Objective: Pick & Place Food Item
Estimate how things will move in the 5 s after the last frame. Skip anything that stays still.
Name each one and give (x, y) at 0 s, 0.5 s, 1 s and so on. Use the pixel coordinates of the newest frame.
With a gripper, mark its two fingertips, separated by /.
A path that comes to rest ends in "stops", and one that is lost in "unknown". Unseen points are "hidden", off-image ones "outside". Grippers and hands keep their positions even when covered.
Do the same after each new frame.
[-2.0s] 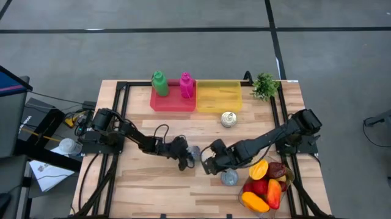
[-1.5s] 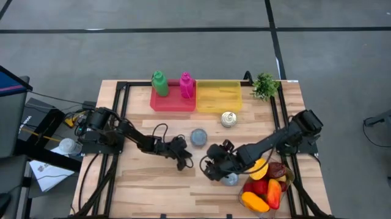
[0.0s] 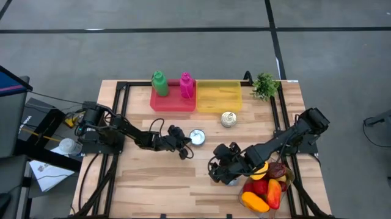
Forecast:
blue-labelled tin can: (197, 137) (197, 137) (188, 139) (182, 139) (182, 139) (181, 138) (184, 134) (186, 130) (186, 130) (187, 131) (184, 128)
robot's left gripper: (192, 140)/(192, 140) (189, 139)/(189, 139) (186, 143)/(186, 143) (186, 144)/(186, 144) (187, 144)/(187, 144) (188, 145)/(188, 145) (186, 145)/(186, 145) (181, 128)/(181, 128) (180, 131)/(180, 131) (179, 137)/(179, 137) (179, 137)/(179, 137)
robot's right gripper: (210, 163)/(216, 155) (209, 161)/(215, 153) (208, 160)/(215, 153) (203, 152)/(209, 145) (194, 142)/(199, 132) (185, 144)/(189, 134) (186, 139)/(190, 130) (190, 139)/(195, 128) (191, 145)/(195, 134) (194, 134)/(201, 126) (190, 134)/(196, 125)

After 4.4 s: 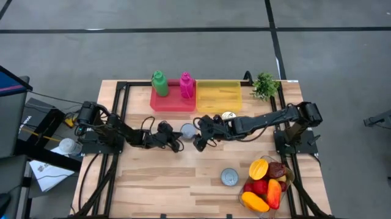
blue-labelled tin can: (188, 131) (185, 128) (181, 125) (178, 122) (178, 132) (183, 146) (185, 151) stops
robot's left gripper: (180, 135)/(180, 135) (179, 137)/(179, 137) (180, 133)/(180, 133) (172, 120)/(172, 120) (178, 130)/(178, 130) (178, 140)/(178, 140) (182, 140)/(182, 140) (175, 140)/(175, 140) (178, 143)/(178, 143) stops
robot's right gripper: (194, 136)/(200, 128) (192, 132)/(198, 123) (191, 132)/(196, 123) (192, 135)/(198, 126) (195, 138)/(201, 129) (193, 137)/(199, 128) (191, 148)/(196, 139) (190, 156)/(193, 145) (202, 148)/(205, 137) (197, 154)/(201, 139) (188, 150)/(192, 135)

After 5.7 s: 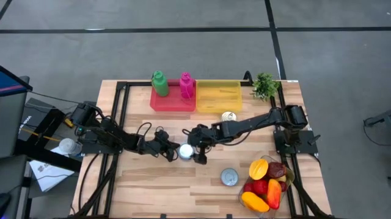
blue-labelled tin can: (186, 151) (187, 152) (187, 153) (187, 153) (189, 151) (193, 150) (197, 153) (198, 157) (197, 160) stops
robot's left gripper: (180, 145)/(180, 145) (180, 146)/(180, 146) (180, 145)/(180, 145) (180, 145)/(180, 145) (180, 145)/(180, 145) (180, 146)/(180, 146) (180, 146)/(180, 146) (180, 146)/(180, 146) (182, 149)/(182, 149) (187, 152)/(187, 152) (191, 160)/(191, 160)
robot's right gripper: (190, 156)/(192, 141) (190, 153)/(192, 136) (186, 158)/(186, 142) (185, 160)/(185, 145) (188, 153)/(190, 138) (190, 157)/(193, 143) (193, 159)/(196, 144) (195, 158)/(198, 149) (193, 151)/(194, 148) (206, 157)/(207, 155) (212, 163)/(213, 161)

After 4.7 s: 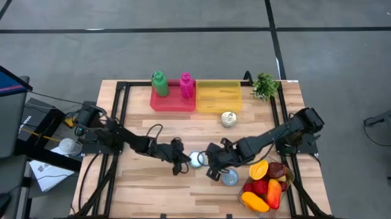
blue-labelled tin can: (196, 159) (197, 159) (196, 159) (195, 159) (194, 158) (191, 157) (189, 156) (191, 156) stops
robot's right gripper: (209, 161)/(210, 158) (211, 165)/(214, 161) (210, 163)/(214, 155) (203, 166)/(206, 160) (199, 161)/(201, 156) (194, 158)/(196, 153) (194, 157)/(197, 150) (196, 162)/(203, 154) (190, 163)/(198, 156) (189, 159)/(197, 151) (192, 161)/(197, 155)

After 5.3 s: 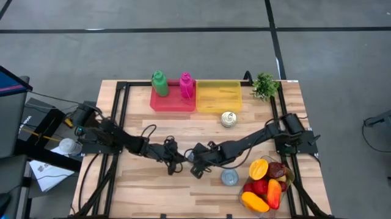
blue-labelled tin can: (194, 156) (207, 138) (218, 133) (228, 128) (219, 102) (209, 89) (207, 89) (206, 90) (205, 91) (206, 92) hidden
robot's left gripper: (188, 160)/(188, 160) (181, 151)/(181, 151) (178, 147)/(178, 147) (178, 147)/(178, 147) (178, 147)/(178, 147) stops
robot's right gripper: (194, 162)/(197, 158) (206, 142)/(207, 137) (251, 128)/(246, 122) (233, 133)/(232, 127) (212, 104)/(215, 101) (204, 84)/(206, 84) (204, 92)/(207, 92) (205, 89)/(208, 90) (203, 90)/(206, 91) (204, 92)/(208, 93) (213, 91)/(215, 87)

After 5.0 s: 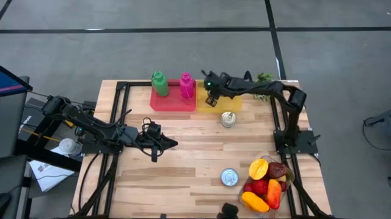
robot's right gripper: (213, 91)/(215, 87) (208, 93)/(210, 89) (208, 95)/(210, 88) (204, 100)/(207, 90) (197, 106)/(199, 96) (210, 92)/(211, 83) (211, 98)/(212, 89) (210, 97)/(210, 88) (209, 96)/(208, 87) (209, 97)/(209, 88) (212, 98)/(211, 89)

